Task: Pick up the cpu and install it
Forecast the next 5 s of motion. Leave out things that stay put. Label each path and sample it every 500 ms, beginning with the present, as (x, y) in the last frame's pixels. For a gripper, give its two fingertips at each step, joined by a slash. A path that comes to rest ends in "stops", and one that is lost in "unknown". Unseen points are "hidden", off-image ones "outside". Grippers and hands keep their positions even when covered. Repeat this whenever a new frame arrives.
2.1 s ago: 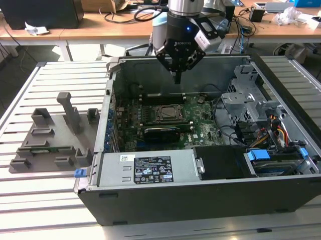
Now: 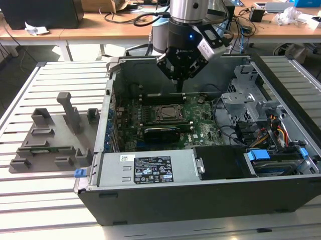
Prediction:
gripper: (179, 94)/(178, 94) (179, 95)/(179, 95) (178, 93)/(178, 93) (178, 94)/(178, 94) (178, 99)/(178, 99) (178, 99)/(178, 100) (176, 100)/(176, 100) stops

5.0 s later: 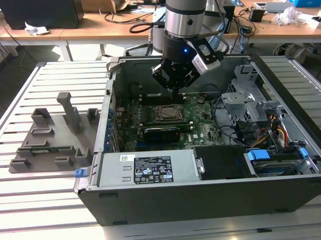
metal CPU socket lever: (178, 109) (177, 110) (176, 111) (175, 113) (174, 114) (173, 116) (172, 117) (170, 118) stops
gripper: (174, 101)/(174, 101) (174, 103)/(173, 103) (171, 107)/(171, 107) (170, 107)/(169, 107) (169, 109)/(169, 110) (168, 113)/(168, 113) (164, 117)/(164, 117) (161, 121)/(161, 121) (160, 123)/(160, 123) stops

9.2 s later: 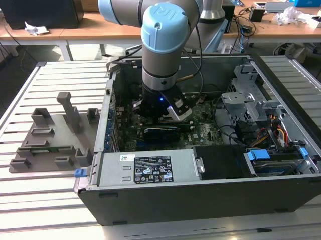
gripper: (155, 124)/(155, 124) (155, 123)/(155, 123) (155, 123)/(155, 123) (156, 123)/(155, 123) (156, 120)/(155, 120) (158, 117)/(158, 117) (166, 112)/(166, 112) (175, 109)/(175, 109) (177, 111)/(177, 111) (176, 113)/(176, 113) (173, 113)/(173, 113)

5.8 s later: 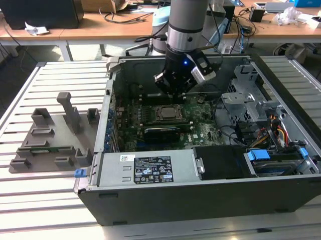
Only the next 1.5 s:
gripper: (174, 105)/(174, 105) (174, 99)/(174, 99) (174, 96)/(174, 96) (174, 96)/(174, 96)

